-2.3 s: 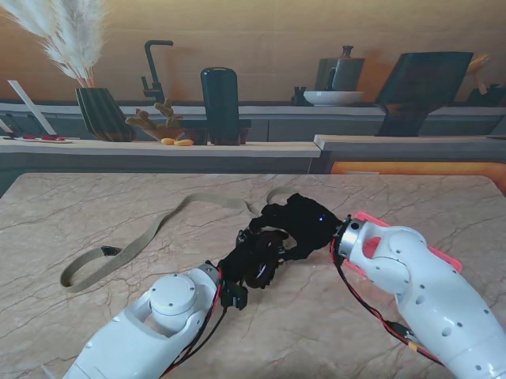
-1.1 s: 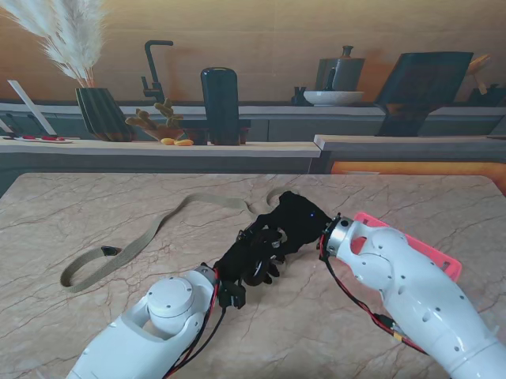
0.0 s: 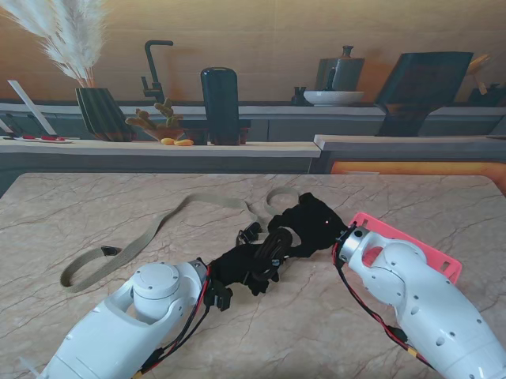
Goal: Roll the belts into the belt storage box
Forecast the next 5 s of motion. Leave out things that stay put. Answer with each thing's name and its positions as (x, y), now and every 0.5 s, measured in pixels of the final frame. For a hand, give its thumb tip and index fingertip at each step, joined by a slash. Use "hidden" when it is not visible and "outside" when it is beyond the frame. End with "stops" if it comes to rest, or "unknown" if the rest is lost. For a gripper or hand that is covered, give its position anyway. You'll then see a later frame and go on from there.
dark brown leather belt: (270, 253) (270, 257) (269, 257) (270, 252) (288, 234) (334, 228) (366, 237) (373, 245) (371, 248) (369, 253) (369, 254)
left hand: (276, 263)/(284, 251) (277, 265)/(285, 253) (276, 264)/(283, 253) (272, 257)/(279, 247) (261, 232)/(268, 228) (246, 228)/(255, 224) (239, 228)/(246, 222) (236, 228)/(243, 222) stops
right hand: (288, 253)/(270, 228) (284, 255)/(256, 230) (281, 260)/(255, 236) (280, 258)/(258, 235) (298, 239)/(286, 215) (343, 238)/(341, 210) (373, 248)/(374, 220) (379, 257)/(383, 231) (377, 259)/(382, 238) (379, 265)/(381, 246) (385, 266)/(382, 245)

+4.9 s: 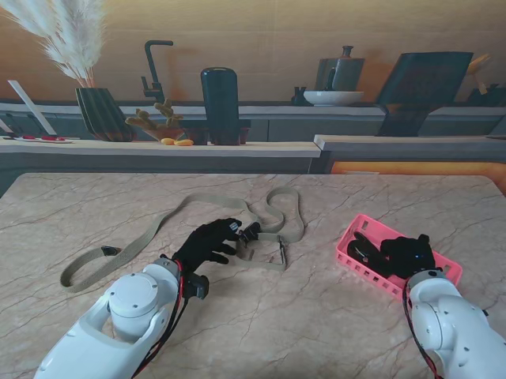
long khaki canvas belt: (162, 234) (162, 234) (162, 234) (162, 234) (162, 234) (162, 234) (162, 234) (163, 235) (164, 237) (168, 243) (172, 249)
left hand: (235, 226)/(242, 223) (233, 226)/(239, 222) (232, 226)/(236, 220) (228, 231)/(227, 219) (226, 232)/(225, 219) (225, 231)/(224, 219) (225, 230)/(223, 219) (225, 229)/(224, 218) (226, 229)/(225, 216) (224, 227)/(228, 212) (247, 238)/(250, 212)
right hand: (384, 267)/(382, 246) (387, 264)/(382, 240) (364, 256)/(358, 229) (298, 236)/(289, 211) (276, 232)/(269, 206) (263, 231)/(259, 204) (259, 232)/(253, 214) (259, 231)/(253, 219) (263, 229)/(259, 218) (276, 235)/(271, 225) (281, 242)/(277, 234)

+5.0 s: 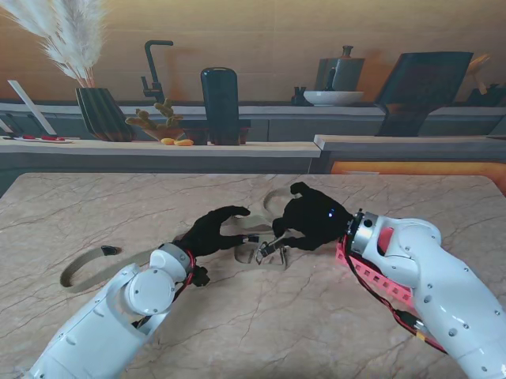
left hand: (247, 238)/(250, 212) (256, 234)/(262, 215) (263, 232)/(268, 223) (262, 244)/(267, 231) (263, 241)/(267, 228) (265, 241)/(267, 227) (266, 245)/(267, 229) stops
right hand: (281, 242)/(277, 234) (279, 242)/(273, 235) (283, 238)/(277, 231) (287, 235)/(280, 227) (286, 231)/(280, 223) (285, 230)/(279, 222) (281, 231)/(276, 223) (279, 233)/(274, 224) (281, 235)/(270, 214) (285, 230)/(281, 200) (278, 234)/(273, 216)

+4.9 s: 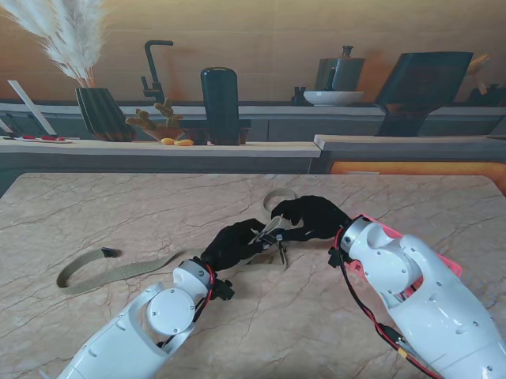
long khaki canvas belt: (172, 255) (174, 253) (178, 253) (184, 251) (190, 252) (190, 255) (190, 257) (188, 257) (188, 258) (190, 259) (193, 262)
left hand: (266, 246)/(268, 228) (265, 242)/(266, 225) (266, 240)/(268, 226) (265, 238)/(270, 230) (263, 234)/(270, 227) (260, 223)/(266, 218) (257, 219)/(257, 212) (249, 213)/(244, 209) (252, 215)/(245, 210) (261, 223)/(254, 213) (268, 235)/(264, 219)
right hand: (278, 236)/(273, 216) (275, 228)/(272, 213) (275, 216)/(271, 205) (277, 202)/(274, 192) (272, 190)/(268, 179) (259, 201)/(256, 189) (254, 208)/(249, 196) (249, 221)/(239, 201) (249, 229)/(237, 207) (260, 236)/(248, 210) (268, 238)/(253, 205)

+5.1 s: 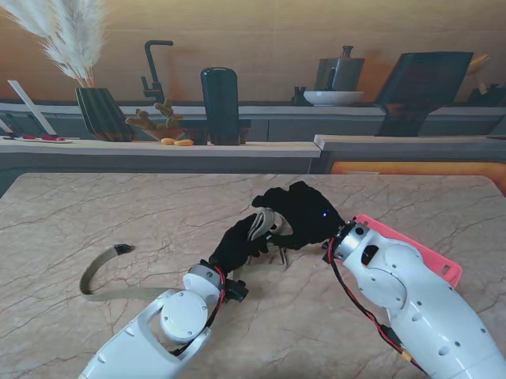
long khaki canvas belt: (194, 262) (195, 263) (205, 253) (211, 245) (203, 245) (199, 248) (195, 250) (197, 252) (206, 253) (209, 257) (209, 257)
left hand: (269, 237)/(266, 221) (272, 242)/(270, 224) (269, 235)/(267, 220) (265, 232)/(269, 221) (259, 226)/(263, 216) (251, 220)/(244, 215) (243, 219)/(234, 215) (247, 228)/(238, 216) (264, 236)/(257, 218) (269, 245)/(266, 225) (267, 247)/(265, 227)
right hand: (270, 238)/(254, 204) (271, 234)/(261, 217) (277, 213)/(270, 201) (276, 193)/(272, 181) (250, 196)/(244, 183) (247, 214)/(237, 201) (239, 234)/(230, 212) (239, 246)/(235, 223) (267, 235)/(253, 206) (272, 240)/(255, 214) (262, 238)/(250, 220)

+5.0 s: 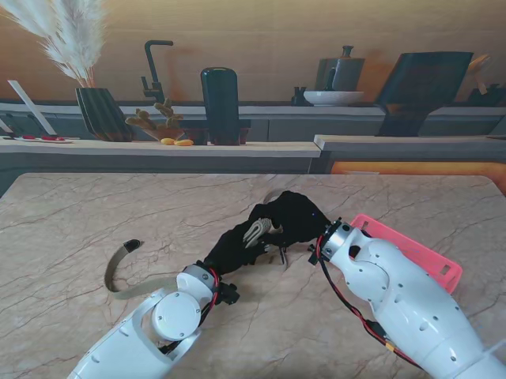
long khaki canvas belt: (209, 257) (209, 256) (226, 240) (222, 240) (218, 241) (215, 242) (212, 243) (209, 243) (218, 240) (233, 240) (243, 244)
left hand: (267, 247)/(265, 227) (267, 246)/(264, 225) (268, 241)/(270, 224) (262, 232)/(264, 224) (256, 223)/(257, 224) (252, 222)/(250, 223) (248, 225)/(242, 222) (244, 224)/(236, 218) (252, 225)/(247, 213) (265, 236)/(266, 219) (268, 252)/(268, 234)
right hand: (262, 238)/(250, 220) (262, 235)/(250, 219) (273, 201)/(268, 182) (262, 205)/(256, 188) (251, 210)/(243, 194) (246, 216)/(236, 199) (244, 224)/(232, 204) (241, 231)/(230, 208) (253, 232)/(244, 207) (268, 233)/(260, 208) (271, 243)/(258, 220)

